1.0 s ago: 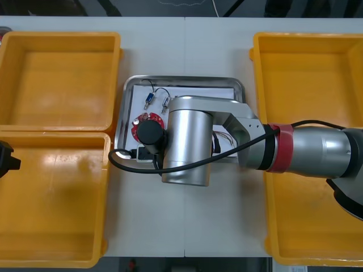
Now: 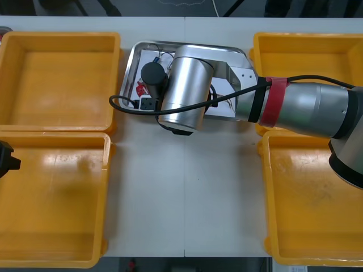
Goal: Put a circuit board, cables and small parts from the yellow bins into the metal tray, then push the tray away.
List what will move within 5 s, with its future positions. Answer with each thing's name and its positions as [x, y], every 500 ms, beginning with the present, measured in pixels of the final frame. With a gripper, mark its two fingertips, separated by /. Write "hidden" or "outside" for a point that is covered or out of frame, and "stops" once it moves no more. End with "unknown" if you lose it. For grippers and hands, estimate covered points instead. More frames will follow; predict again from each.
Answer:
metal tray: [186, 80] [182, 70] [187, 61] [189, 53] [186, 46] stops
round red circuit board: [151, 87] [149, 78] [154, 67] [157, 60] [154, 54] stops
small blue part with wire: [156, 59] [152, 52] [158, 41] [161, 34] [158, 28] stops
small silver part with wire: [171, 65] [168, 57] [174, 46] [176, 39] [172, 33] [171, 34] [171, 34] hidden [171, 34] stops
thin dark bundled cable: hidden hidden [201, 52] [203, 44] [200, 38] [199, 38] [199, 38] hidden [199, 38] stops
multicoloured cable: [203, 100] [200, 90] [204, 80] [206, 72] [202, 66] [202, 65] [202, 65] hidden [202, 65] stops
robot's right gripper: [182, 118]/[182, 113] [179, 107]/[179, 103] [183, 96]/[183, 92] [186, 85]/[186, 81] [182, 81]/[183, 77] [183, 84]/[184, 74] [184, 86]/[186, 69] [174, 106]/[180, 87] [199, 131]/[213, 116] [266, 130]/[285, 125] [327, 133]/[349, 131]

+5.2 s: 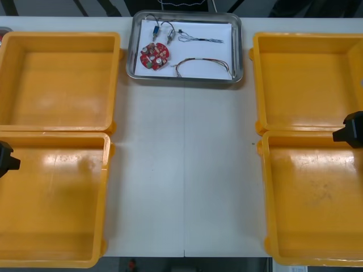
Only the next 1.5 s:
robot's right gripper: [333, 138]/[354, 138] [349, 138]/outside [349, 144]/outside [349, 144]/outside

